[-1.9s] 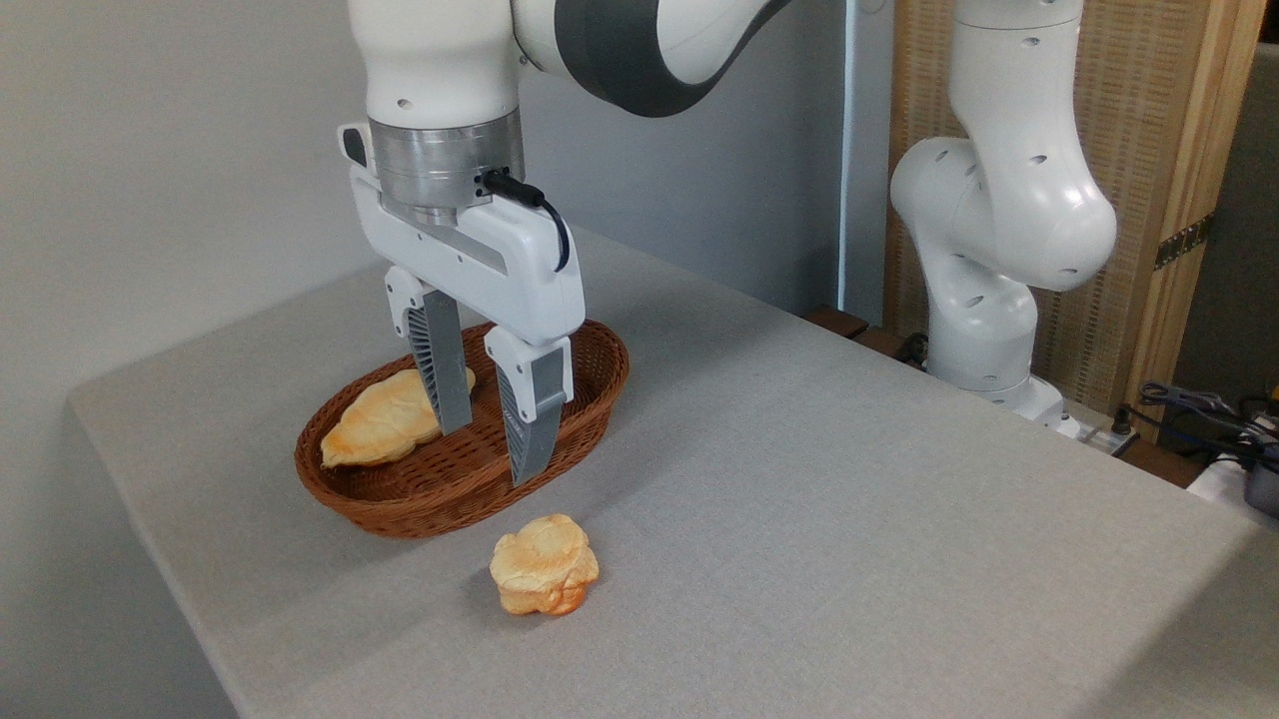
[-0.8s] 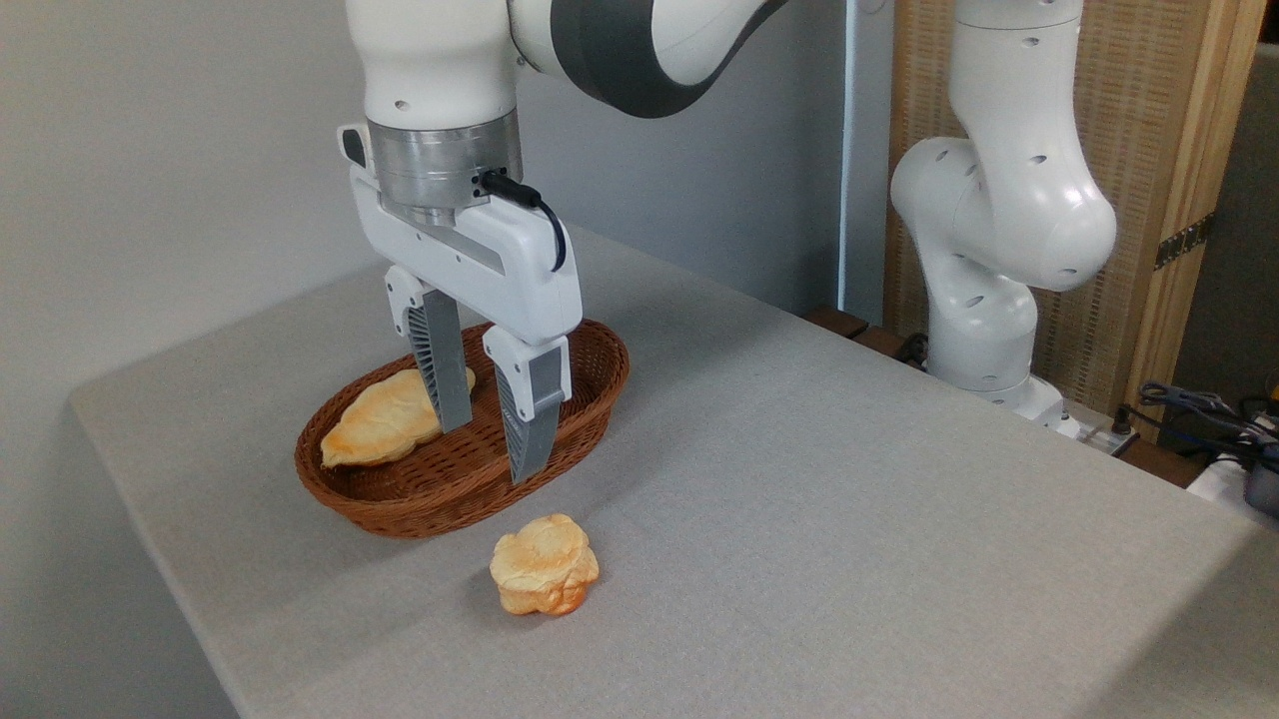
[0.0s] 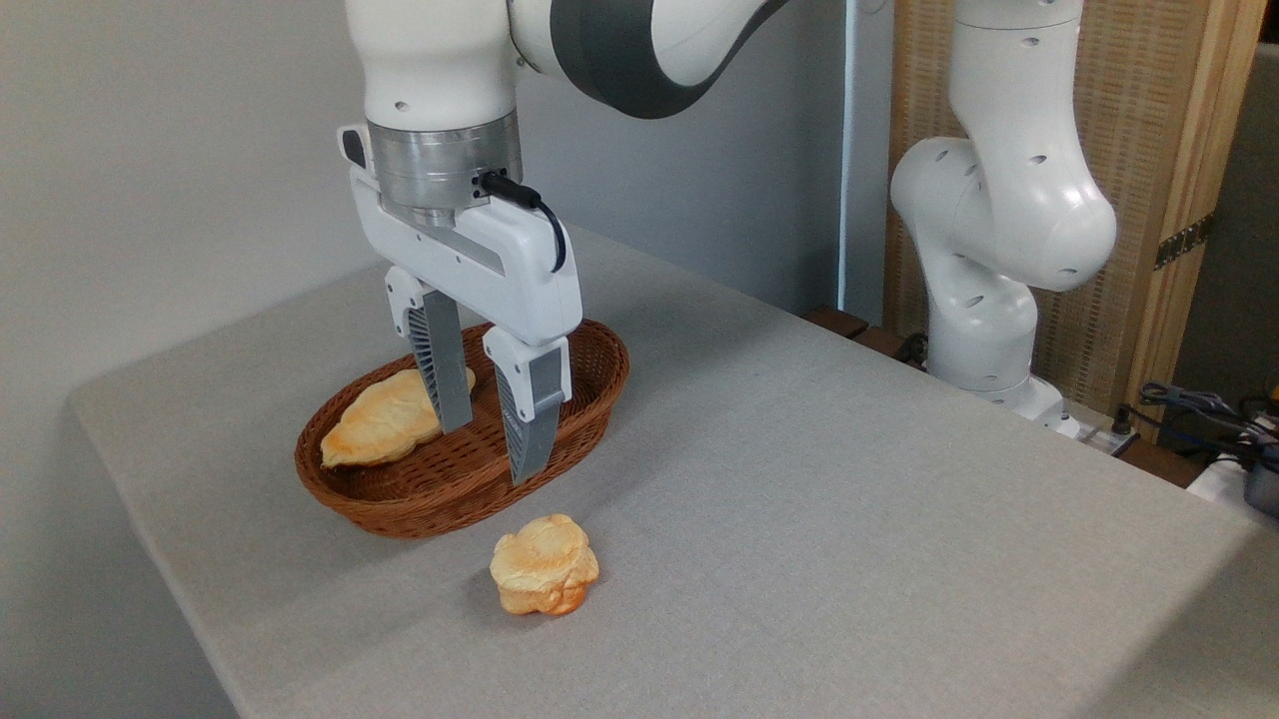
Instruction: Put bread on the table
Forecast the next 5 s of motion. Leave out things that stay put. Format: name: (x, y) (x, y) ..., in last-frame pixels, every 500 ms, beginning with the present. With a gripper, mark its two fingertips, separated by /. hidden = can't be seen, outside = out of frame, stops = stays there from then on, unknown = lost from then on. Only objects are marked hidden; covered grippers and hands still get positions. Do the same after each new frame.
robot gripper: (456, 427)/(528, 477) (456, 427)/(528, 477) (457, 429)/(529, 479) (456, 428)/(528, 478) (444, 415)/(516, 463) (419, 386)/(476, 435) (391, 368)/(433, 416) (372, 384)/(415, 431) (368, 392)/(412, 439) (374, 401)/(417, 447) (380, 411)/(422, 455)

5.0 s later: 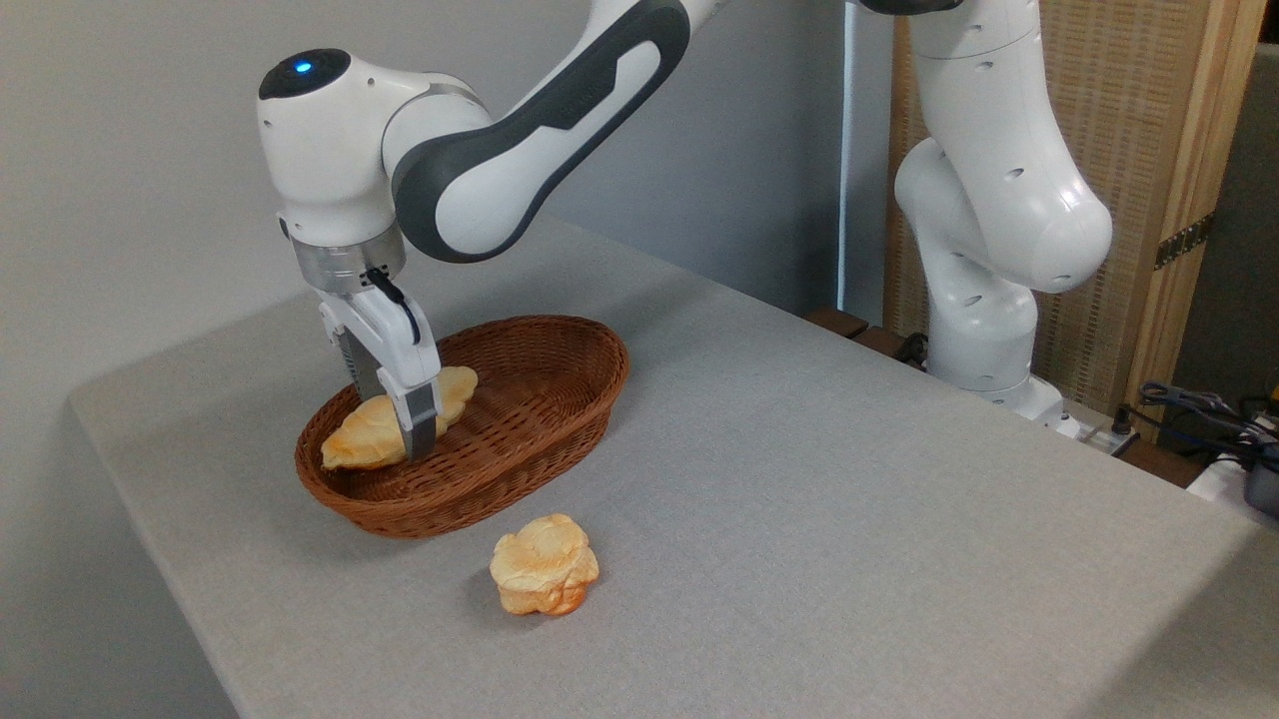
long oval bread: (398, 421) (403, 418) (409, 415) (443, 395) (500, 381) (582, 430) (632, 474) (633, 497) stops
robot gripper: (380, 411)/(422, 455) (384, 406)/(419, 443) (388, 400)/(417, 430) (420, 379)/(447, 407) (476, 366)/(506, 394) (557, 419)/(588, 445) (602, 448)/(645, 482) (595, 442)/(659, 491) (541, 433)/(605, 487) (499, 433)/(563, 487) (495, 438)/(560, 492)

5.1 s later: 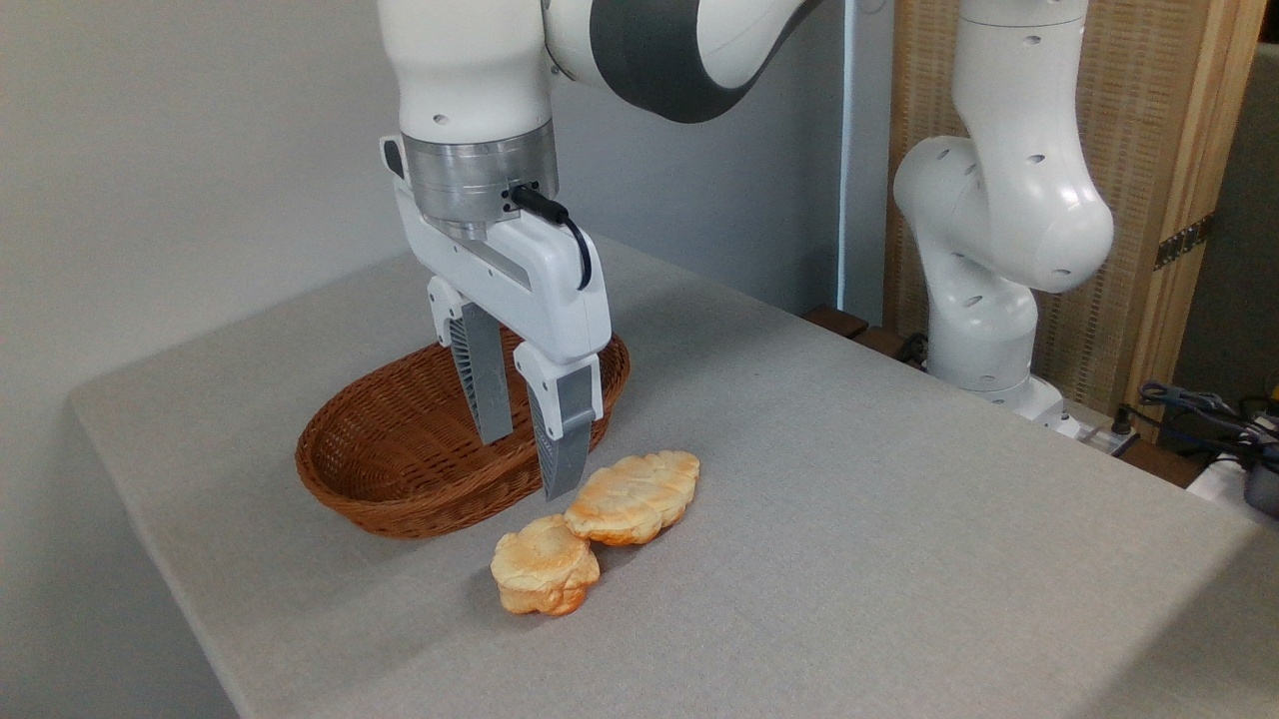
robot gripper: (496, 439)/(562, 493) (497, 443)/(563, 498) (498, 447)/(562, 503) (492, 442)/(556, 496) (490, 439)/(554, 493) (490, 436)/(554, 491) (491, 433)/(555, 488) (492, 432)/(558, 486) (498, 423)/(564, 477) (506, 409)/(572, 464) (506, 407)/(572, 461)

